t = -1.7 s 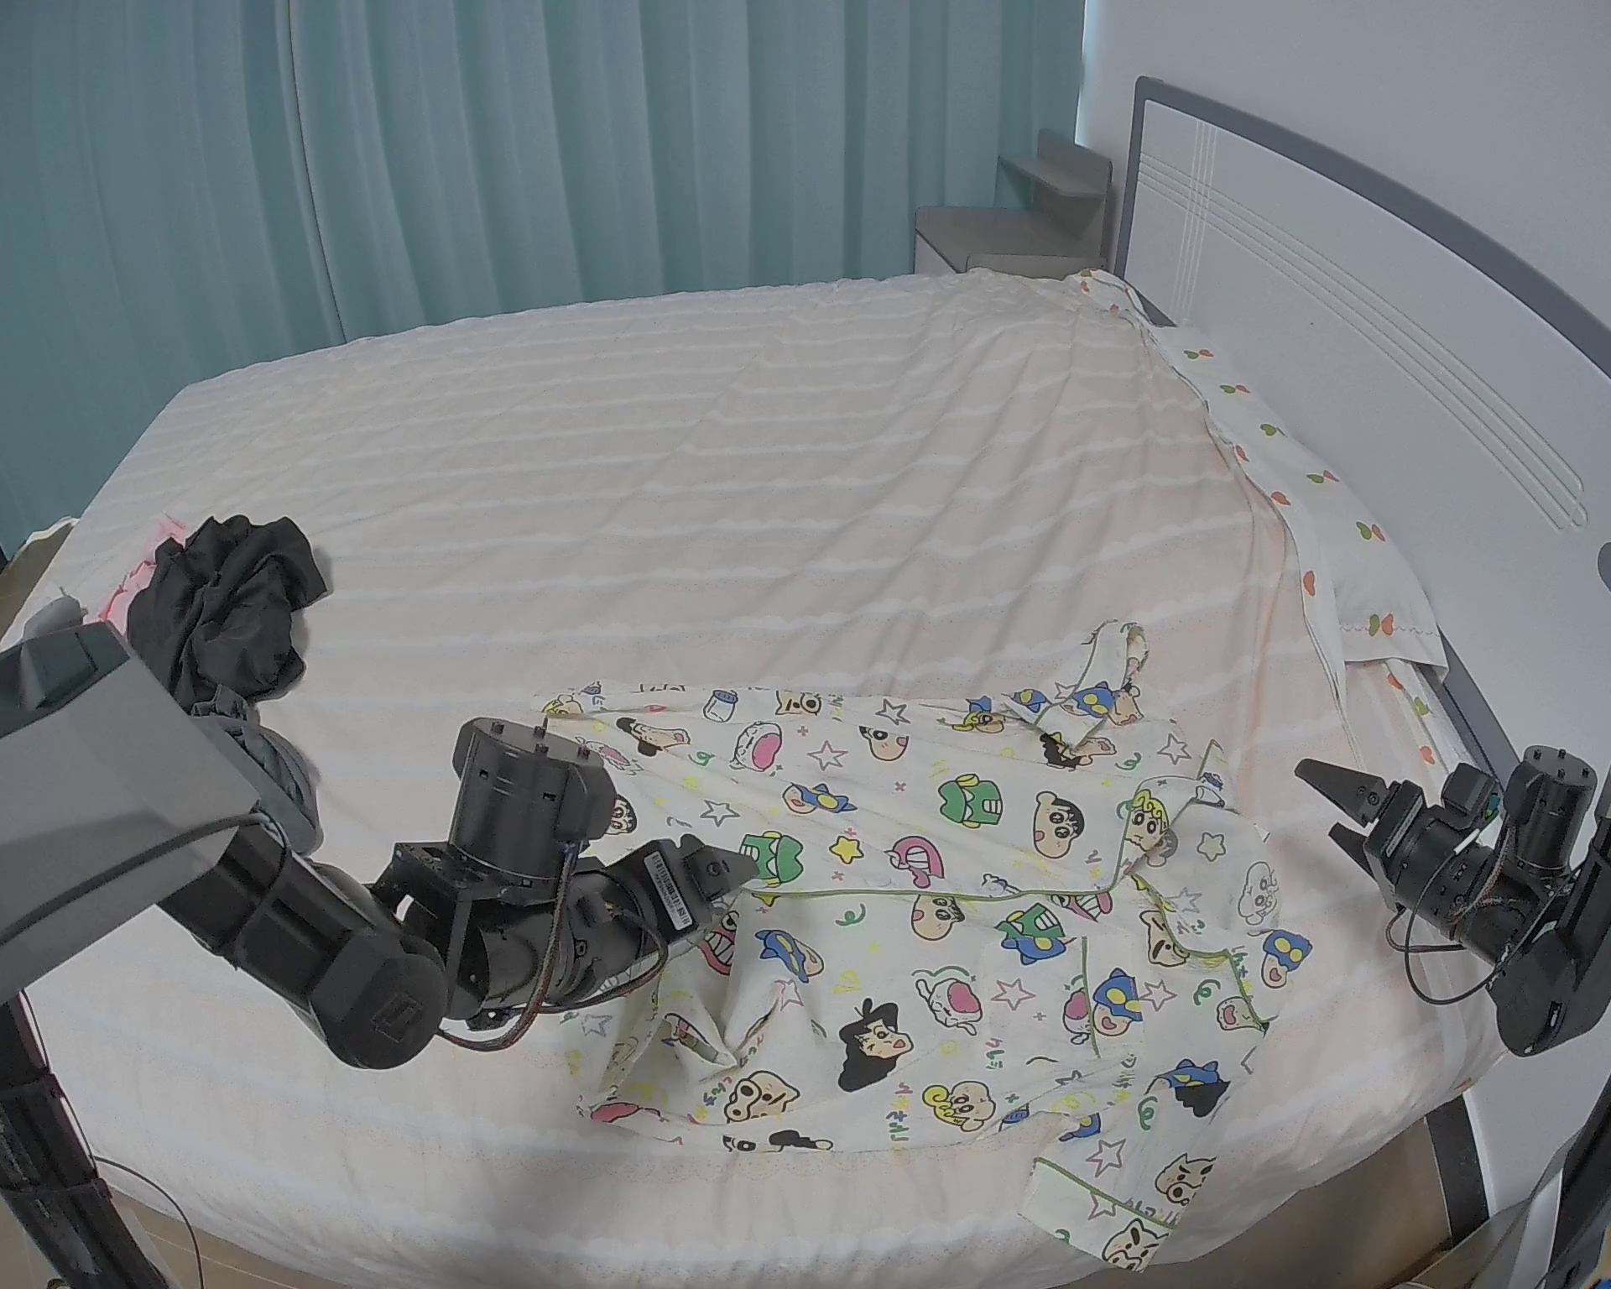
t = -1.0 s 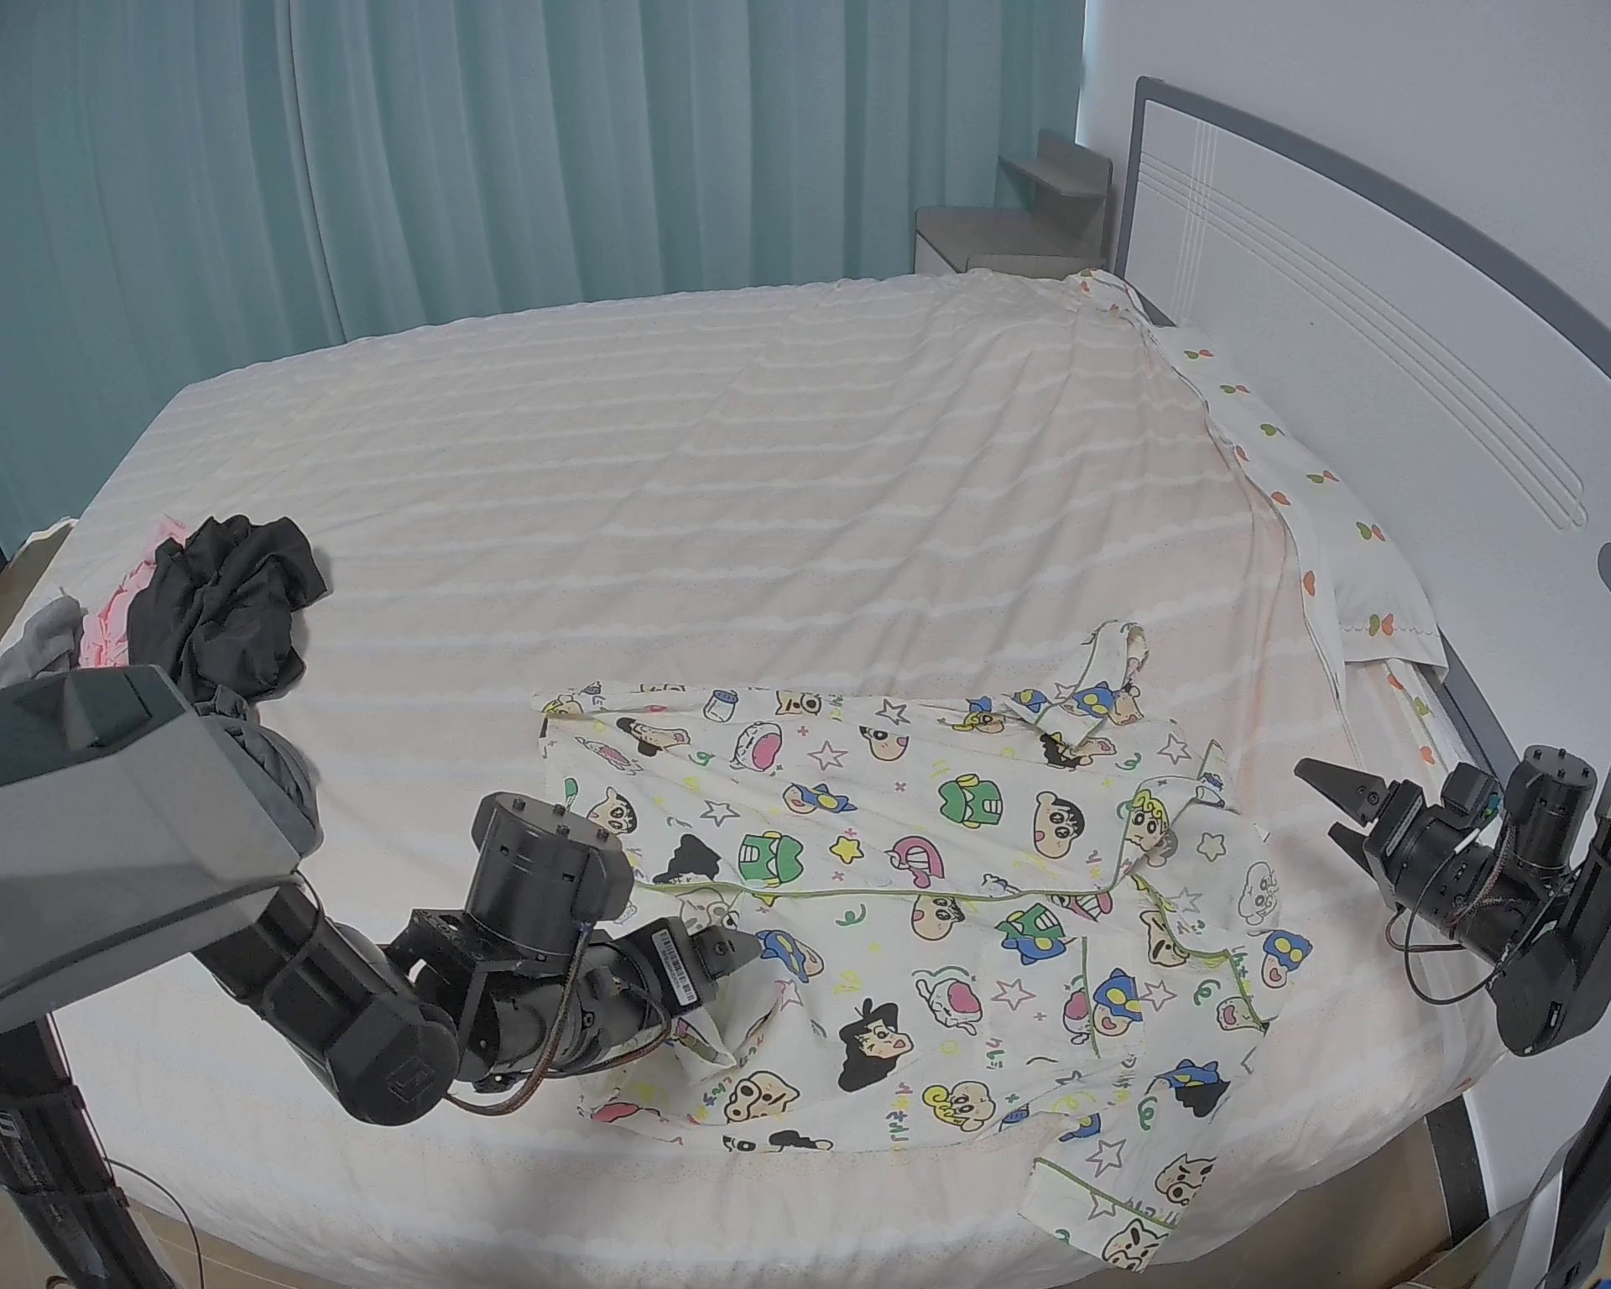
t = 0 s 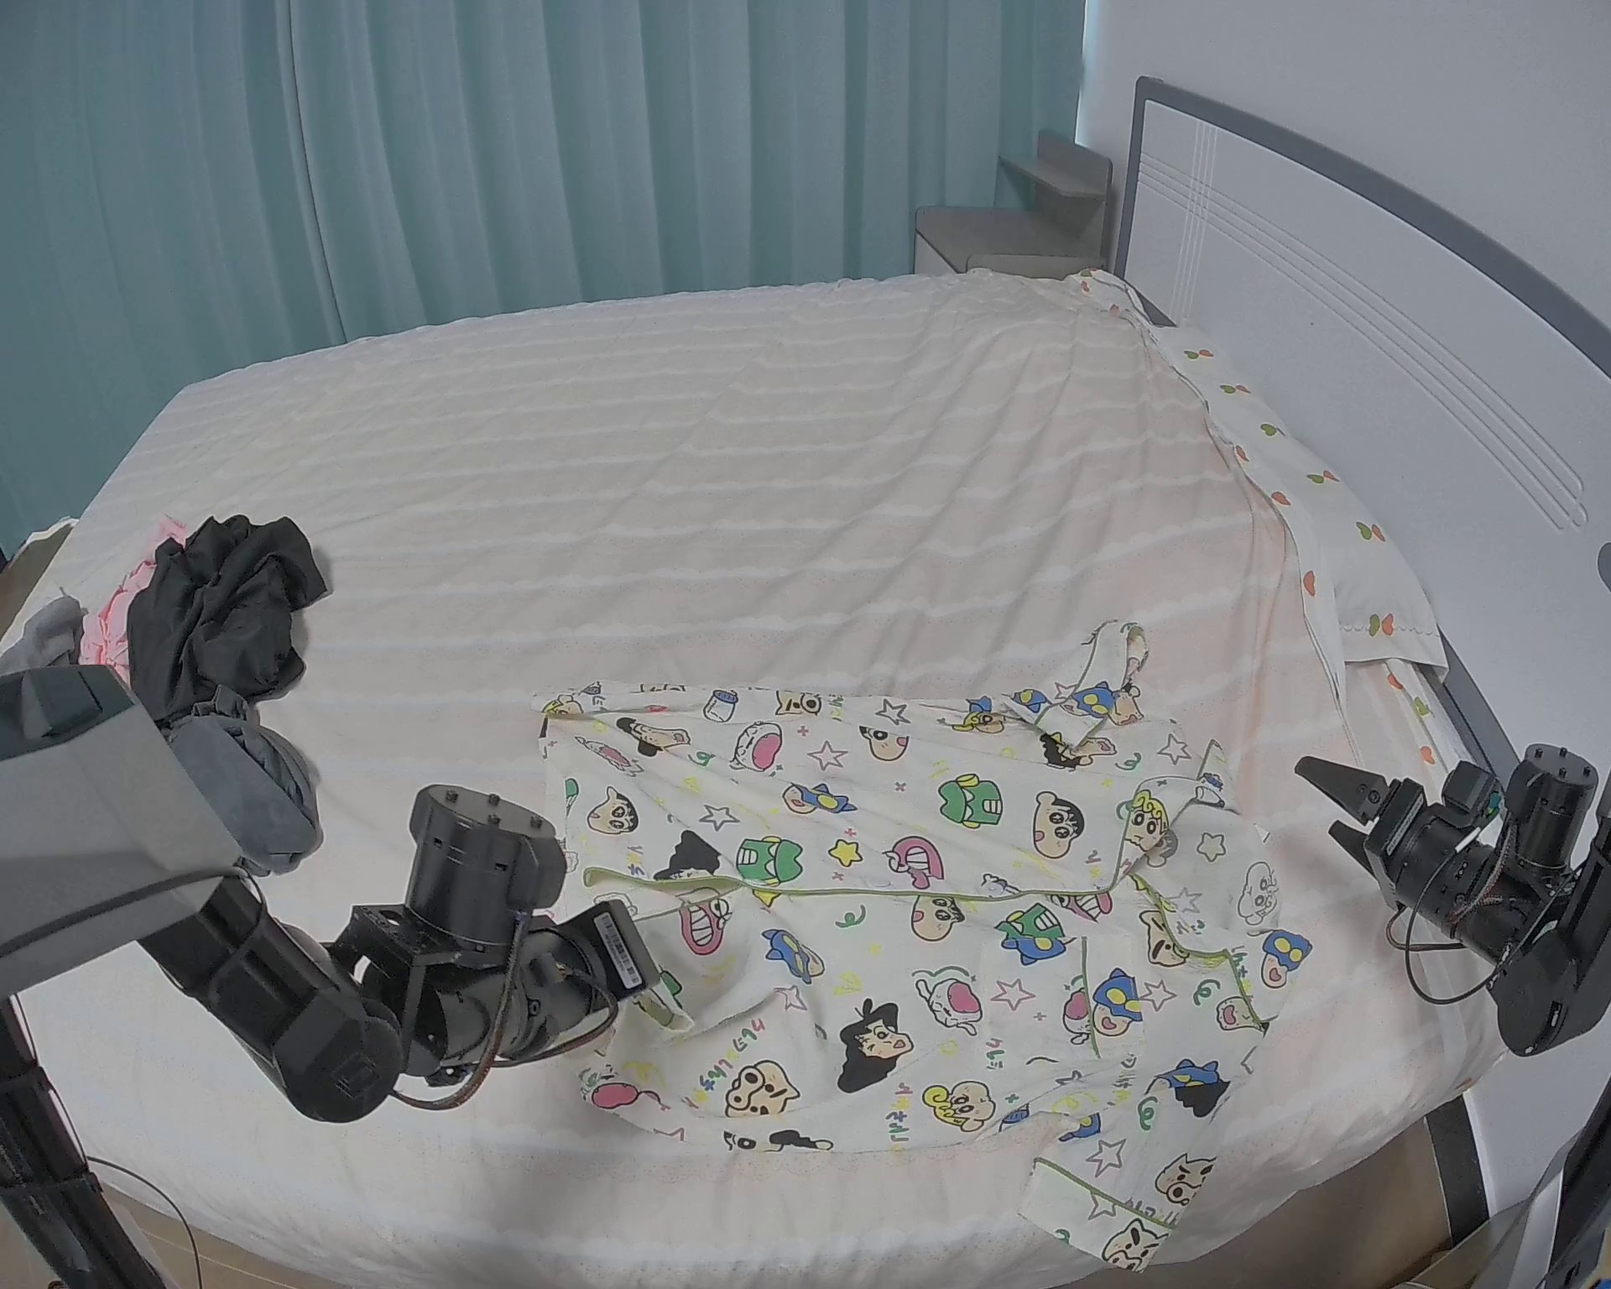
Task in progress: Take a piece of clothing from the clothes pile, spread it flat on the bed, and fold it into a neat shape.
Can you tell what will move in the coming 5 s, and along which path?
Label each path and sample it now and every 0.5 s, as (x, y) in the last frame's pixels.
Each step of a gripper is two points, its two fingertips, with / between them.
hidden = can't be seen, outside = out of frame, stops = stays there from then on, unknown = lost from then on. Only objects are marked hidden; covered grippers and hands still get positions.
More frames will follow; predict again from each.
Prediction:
white cartoon-print pajama shirt: (921, 927) (915, 927) (910, 927) (904, 927) (904, 927) (904, 927) (905, 925) (906, 918) (905, 909) stops
robot's left gripper: (630, 952)/(637, 948) (532, 881)/(538, 877) (537, 825)/(543, 822) (491, 876)/(578, 810) (469, 929)/(539, 837) (457, 925)/(524, 829) (458, 933)/(525, 838) (458, 937)/(525, 843) (454, 931)/(521, 836) (454, 934)/(523, 841) (460, 934)/(533, 844)
robot's right gripper: (1306, 754)/(1337, 815) (1307, 752)/(1338, 814) (1307, 753)/(1338, 815) (1307, 769)/(1338, 829) (1259, 767)/(1300, 818) (1209, 752)/(1260, 791) (1215, 766)/(1218, 768) (1234, 690)/(1236, 692) (1229, 624)/(1231, 625) (1209, 618)/(1268, 661) (1267, 738)/(1324, 787)

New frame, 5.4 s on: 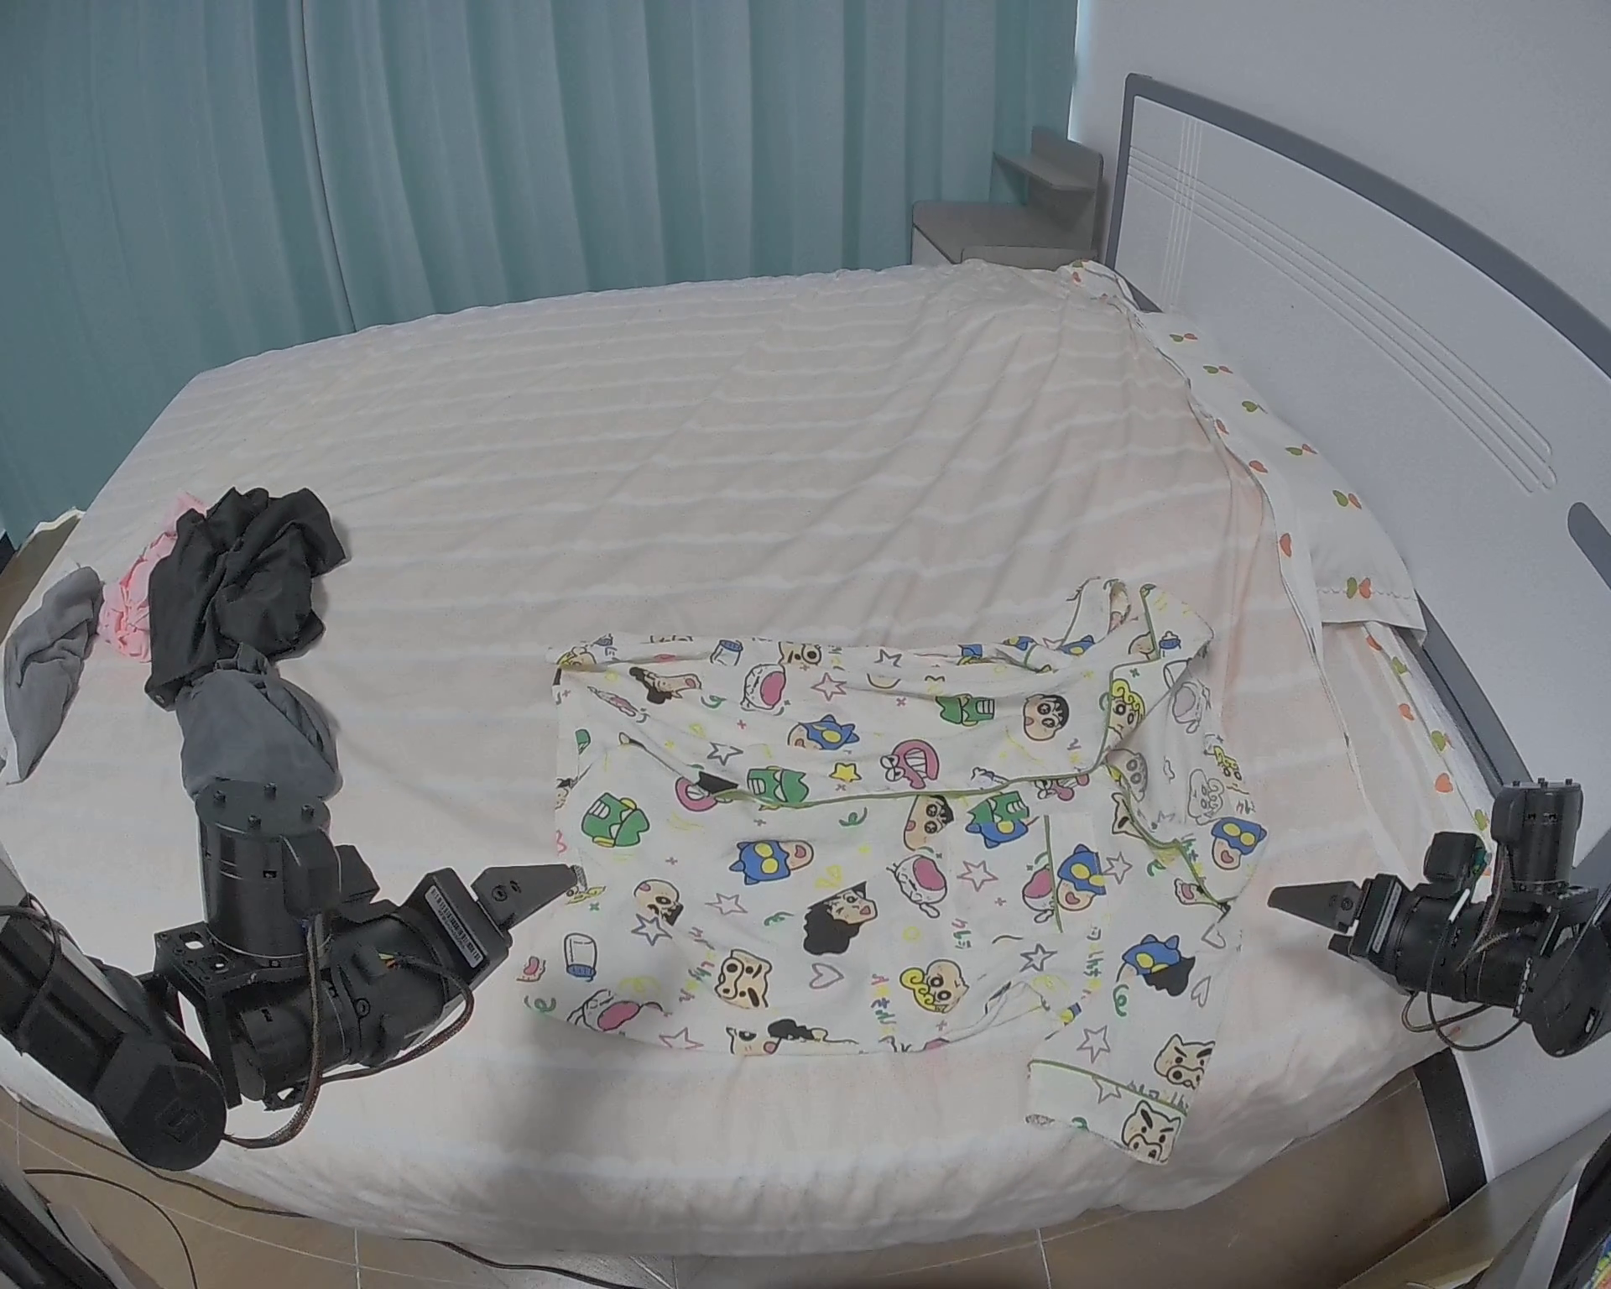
white cartoon-print pajama shirt: (906, 848) (901, 798) (901, 798) (901, 800) (906, 799) (916, 796) (924, 793) (924, 793) (917, 800) (909, 811) (900, 838)
robot's left gripper: (483, 961)/(563, 877) (499, 995)/(584, 917) (514, 1014)/(602, 941) (514, 1017)/(603, 944) (508, 1027)/(599, 957) (499, 1011)/(589, 940) (532, 958)/(608, 873) (555, 931)/(630, 847) (577, 909)/(581, 906) (527, 958)/(530, 954) (518, 1033)/(522, 1030)
robot's right gripper: (1271, 892)/(1330, 934) (1202, 942)/(1267, 964) (1131, 989)/(1199, 999) (1083, 1016)/(1146, 1017) (1161, 1040)/(1165, 1040) (1260, 969)/(1262, 971) (1302, 943)/(1303, 945) (1305, 940)/(1305, 943) (1305, 939)/(1306, 942) (1308, 949)/(1309, 951) (1298, 1001)/(1300, 1003)

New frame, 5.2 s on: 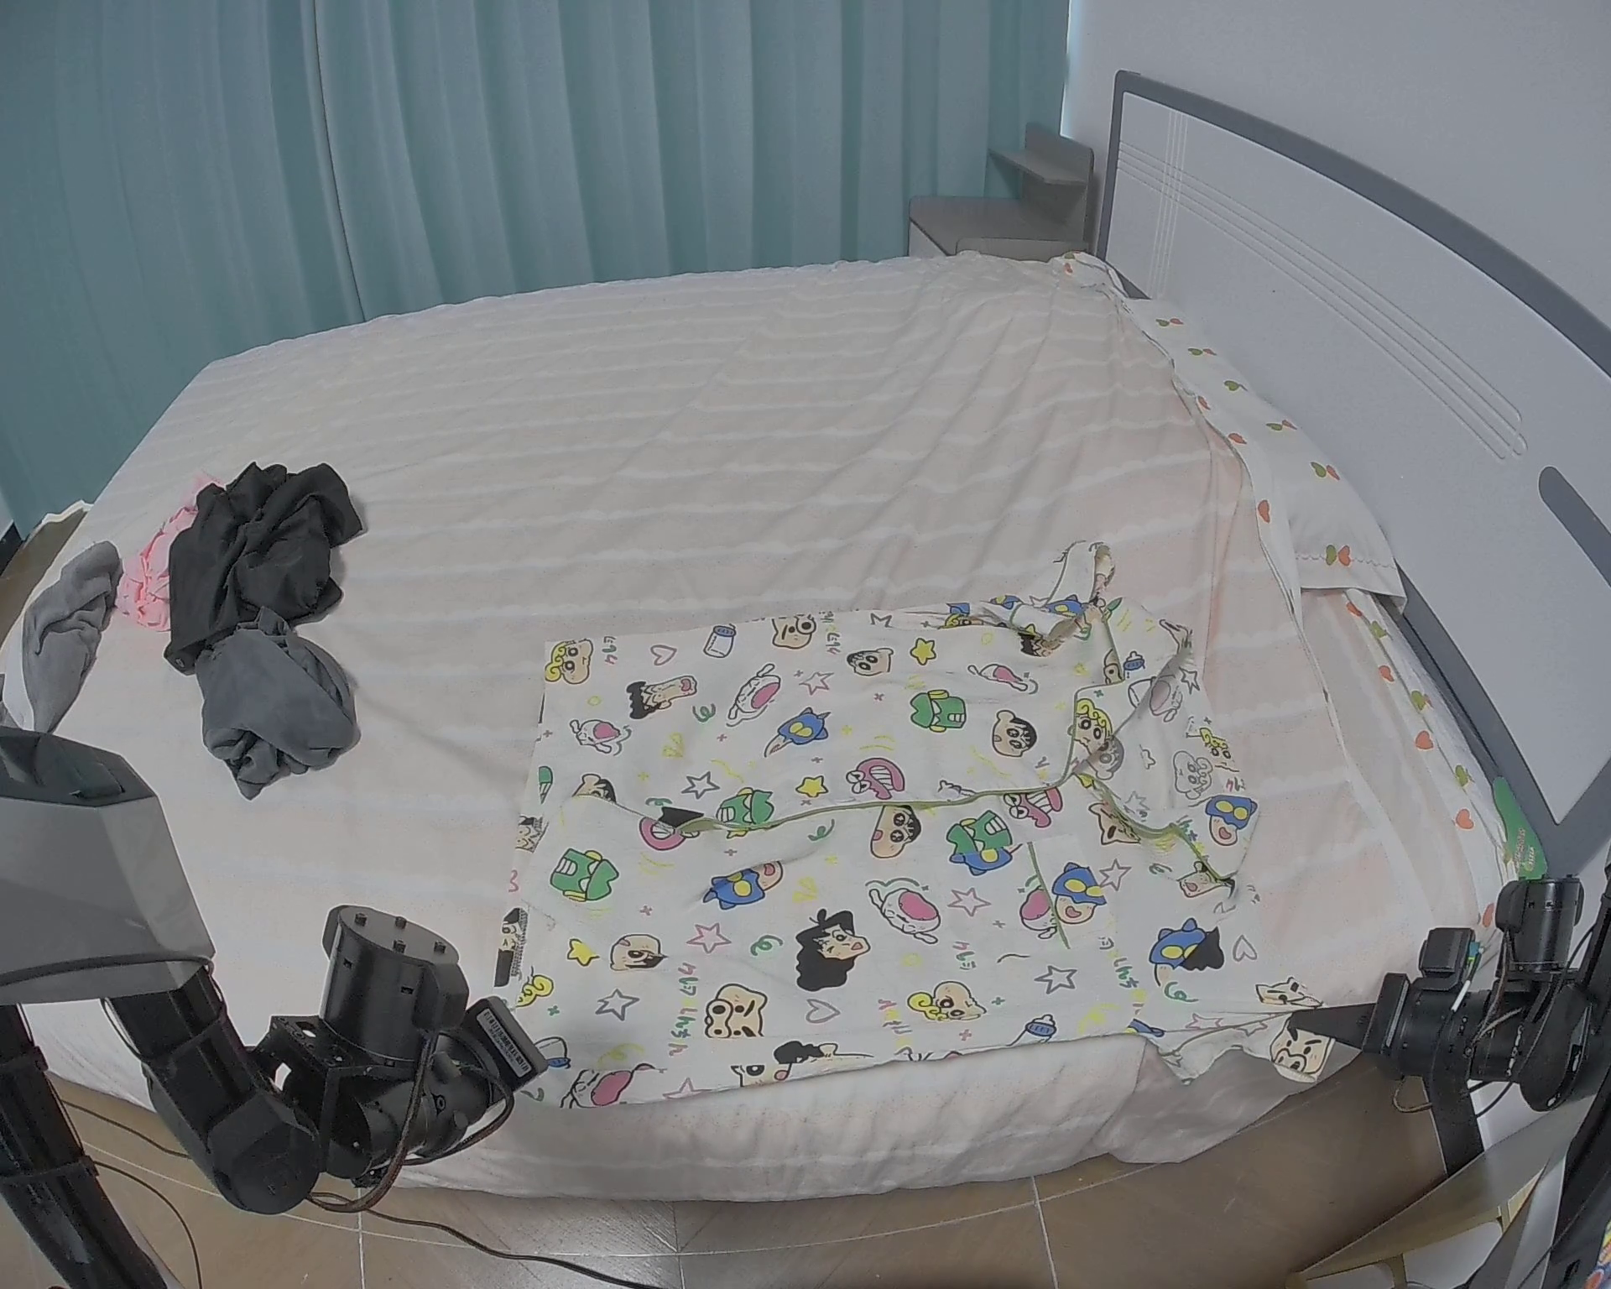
white cartoon-print pajama shirt: (896, 848) (889, 856) (889, 856) (890, 923) (894, 991) stops
robot's left gripper: (516, 1049)/(520, 1046) (471, 1092)/(556, 1028) (457, 967)/(546, 891) (480, 934)/(566, 854) (485, 944)/(567, 859) (493, 951)/(569, 858) (498, 959)/(576, 869) stops
robot's right gripper: (1296, 1009)/(1298, 1011) (1281, 1000)/(1321, 1029) (1339, 891)/(1376, 919) (1344, 727)/(1368, 790) (1214, 599)/(1253, 687) (1088, 612)/(1138, 703) (1016, 692)/(1081, 766) (1004, 644)/(1077, 697) (1007, 536)/(1078, 592) (1062, 588)/(1132, 648) (1056, 624)/(1126, 681)

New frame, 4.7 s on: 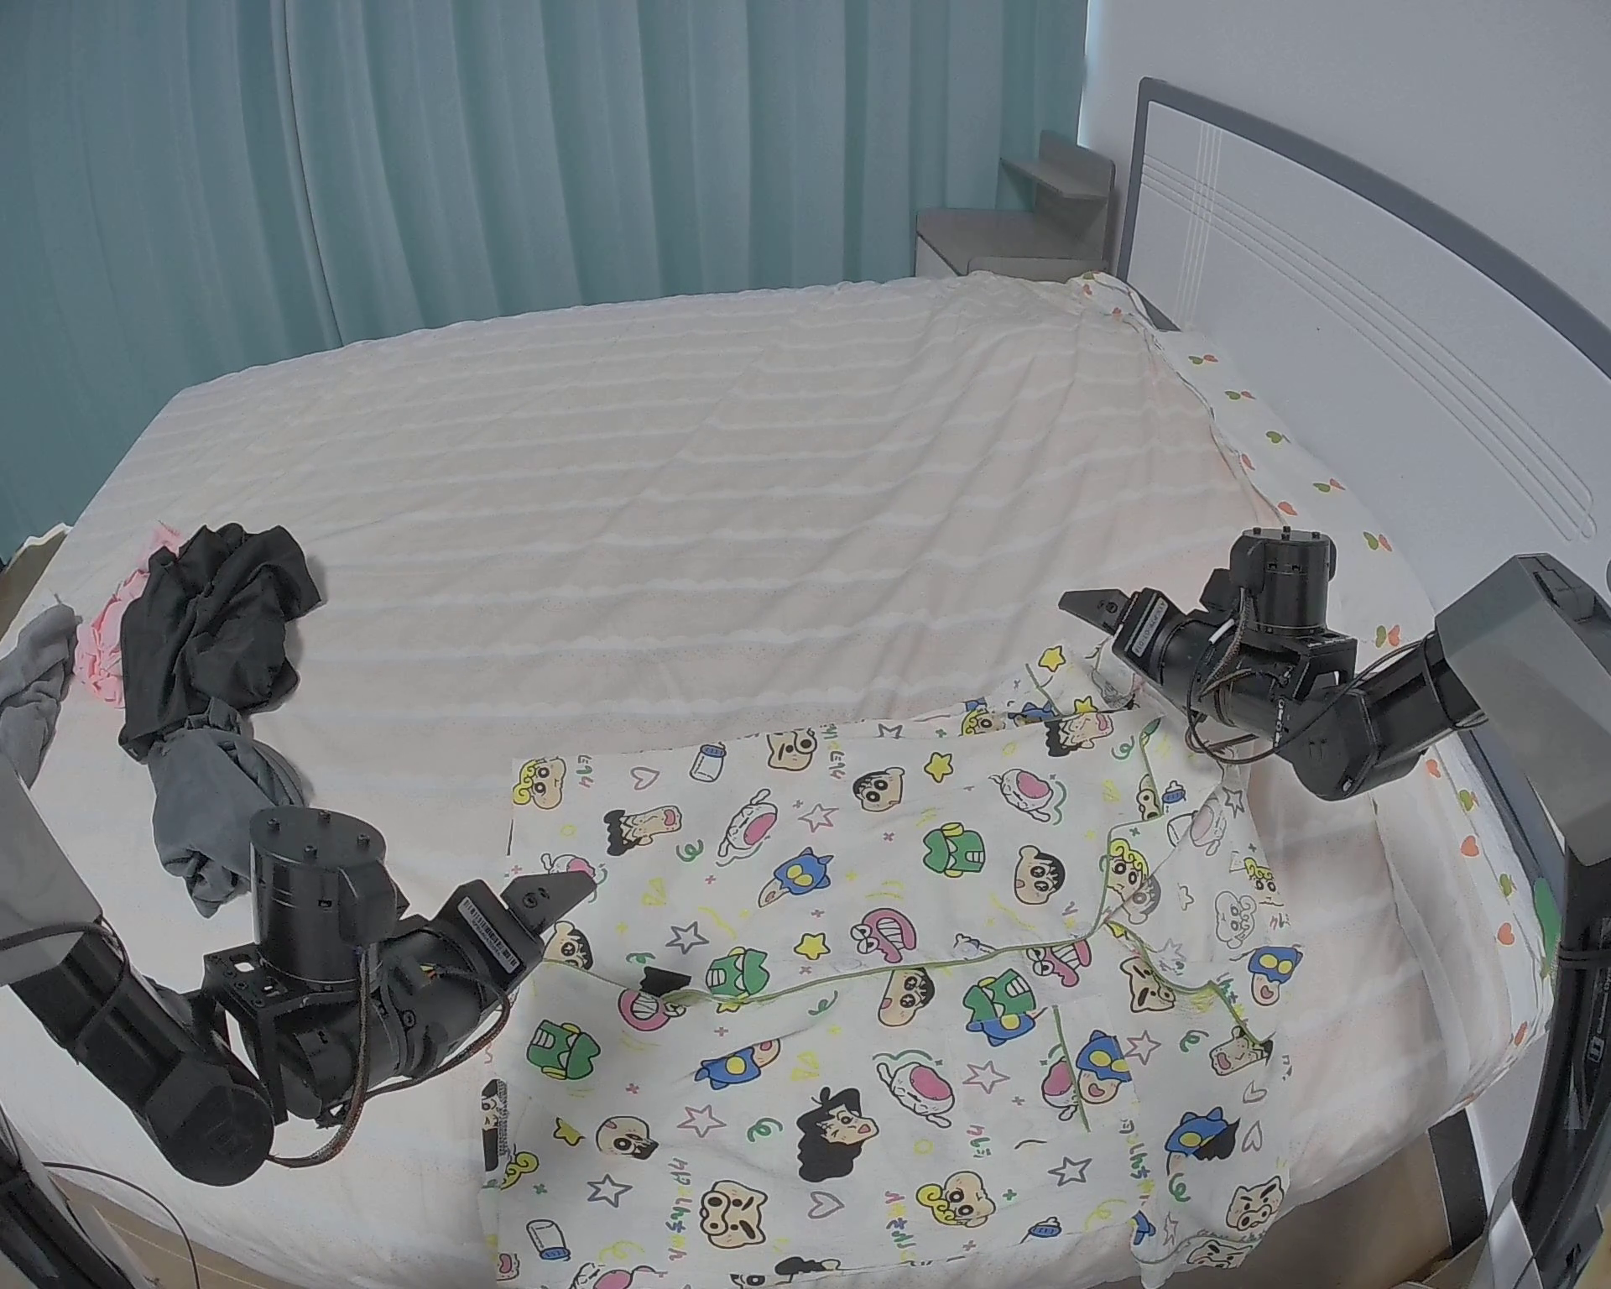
robot's left gripper: (502, 967)/(580, 879) (502, 970)/(580, 882) (502, 971)/(580, 883) (502, 972)/(580, 884) (490, 966)/(565, 876) (488, 940)/(560, 850) (482, 921)/(576, 856) (478, 1024)/(585, 993) (506, 1131)/(623, 1120) (515, 1138)/(633, 1130) (510, 1156)/(628, 1159)
robot's right gripper: (1064, 591)/(1134, 651) (1061, 639)/(1130, 695) (1051, 660)/(1121, 714) (1023, 559)/(1082, 628) (1088, 500)/(1139, 577) (1189, 659)/(1251, 722) (1294, 785)/(1345, 851) (1335, 861)/(1367, 917) (1330, 892)/(1360, 945) stops

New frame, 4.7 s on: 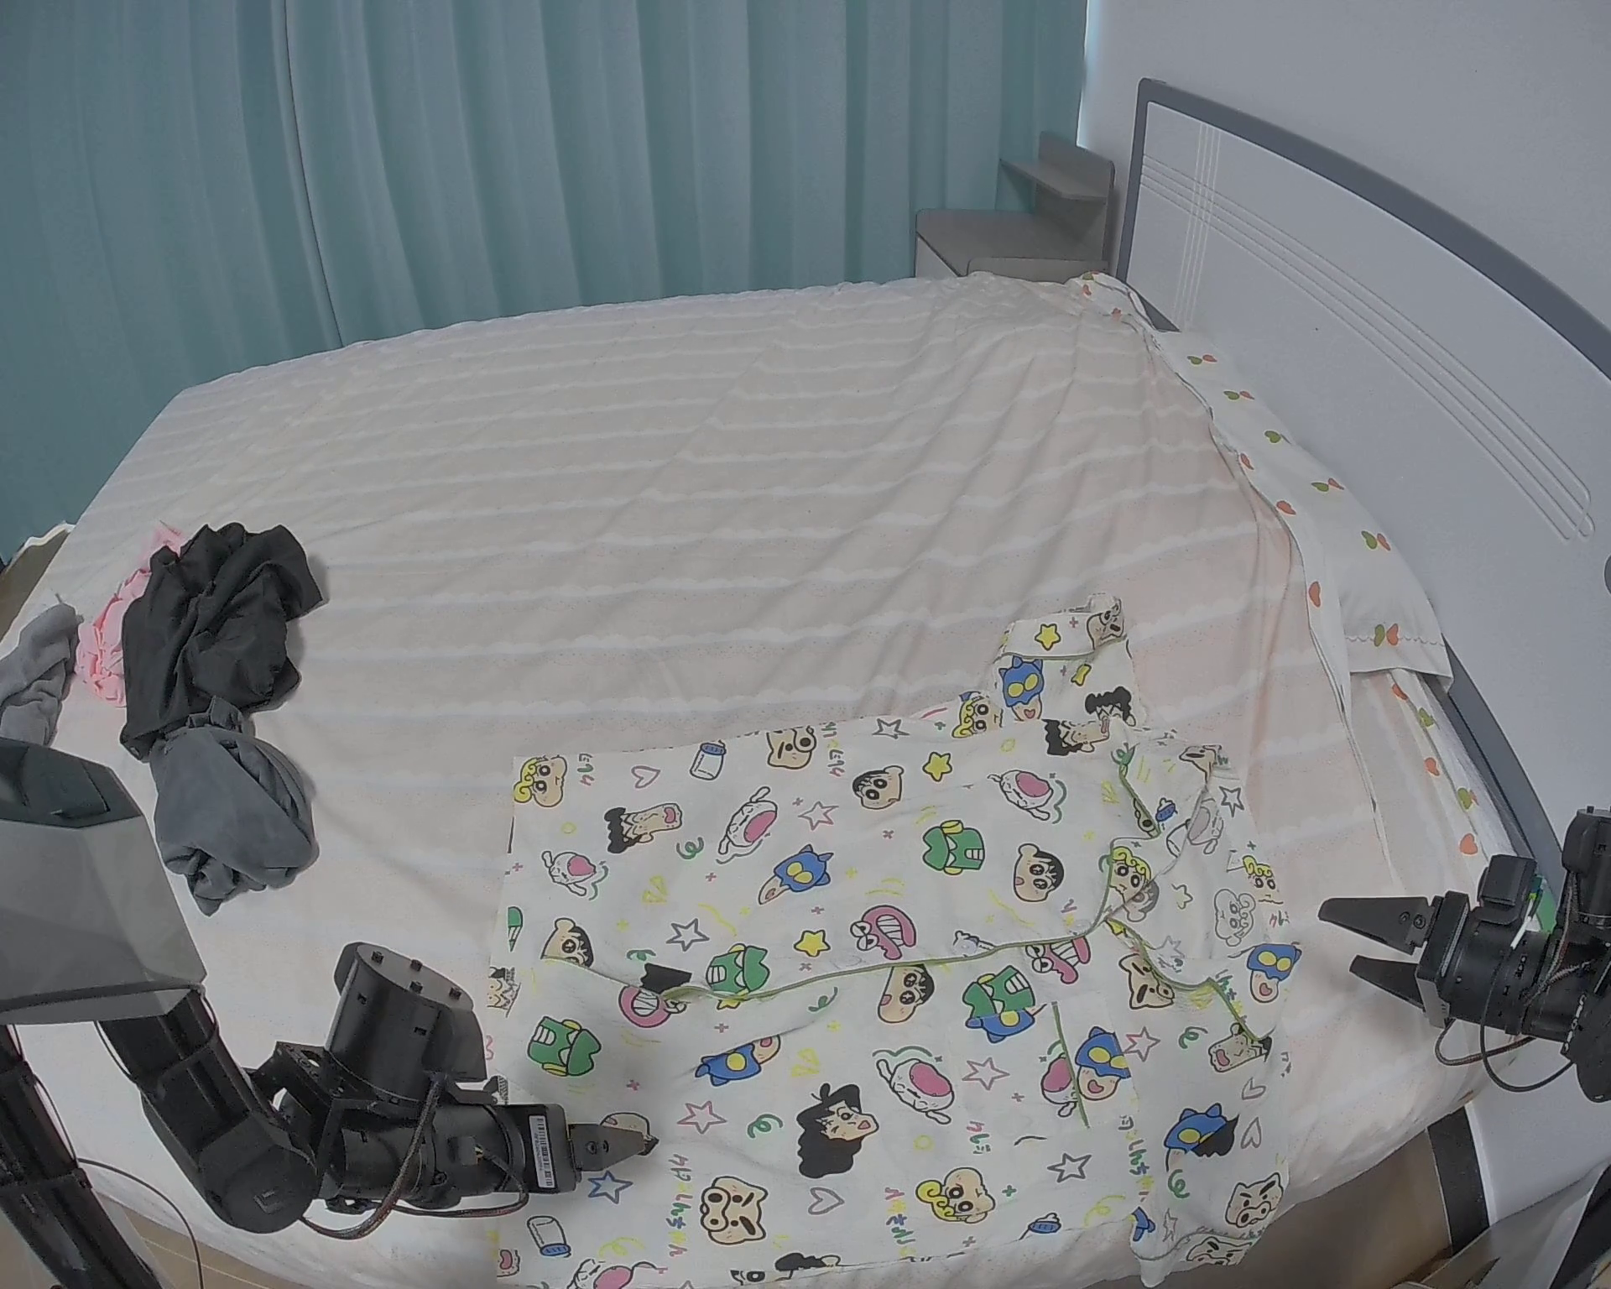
robot's left gripper: (517, 1139)/(635, 1137) (513, 1153)/(631, 1156) (553, 1160)/(559, 1160) (517, 1200)/(522, 1201) (508, 1194)/(514, 1194) (446, 1076)/(555, 1065) (457, 876)/(562, 833) (495, 792)/(595, 760) (529, 784)/(621, 751) (554, 787)/(615, 764) (566, 762)/(570, 760)
robot's right gripper: (1326, 899)/(1356, 951) (1324, 901)/(1354, 954) (1323, 902)/(1354, 955) (1319, 908)/(1351, 960) (1313, 920)/(1347, 969) (1312, 925)/(1346, 974) (1313, 924)/(1347, 973) (1308, 932)/(1342, 979) (1302, 941)/(1338, 985) stops

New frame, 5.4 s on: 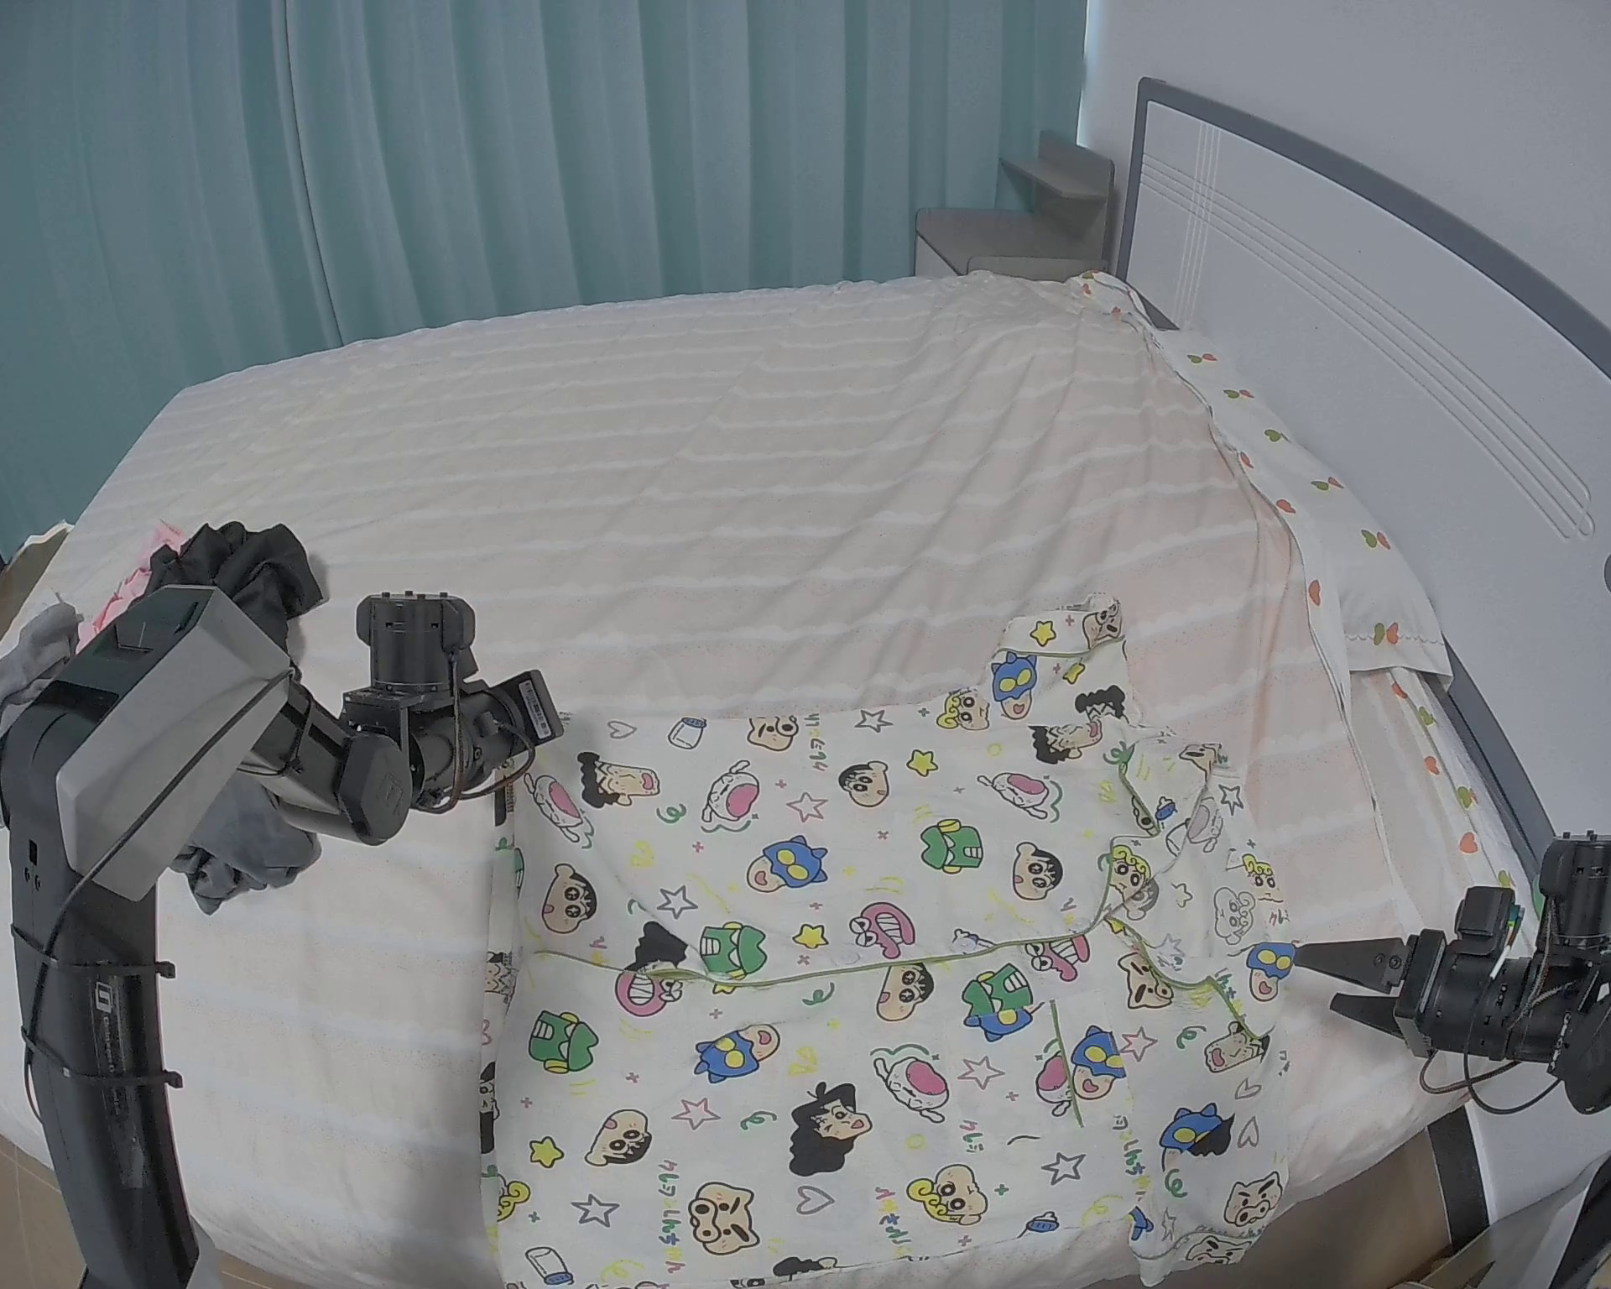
white cartoon-print pajama shirt: (883, 984) (873, 964) (863, 944) (853, 924) (854, 929) (856, 930) (856, 889) stops
robot's left gripper: (531, 704)/(536, 702) (503, 644)/(508, 642) (483, 613)/(487, 611) (465, 615)/(469, 613) (425, 682)/(507, 632) (440, 772)/(527, 715) (471, 944)/(571, 896) (444, 1058)/(546, 1025) (467, 1047)/(568, 1014) (492, 1072)/(564, 1051) (506, 1093)/(511, 1092)

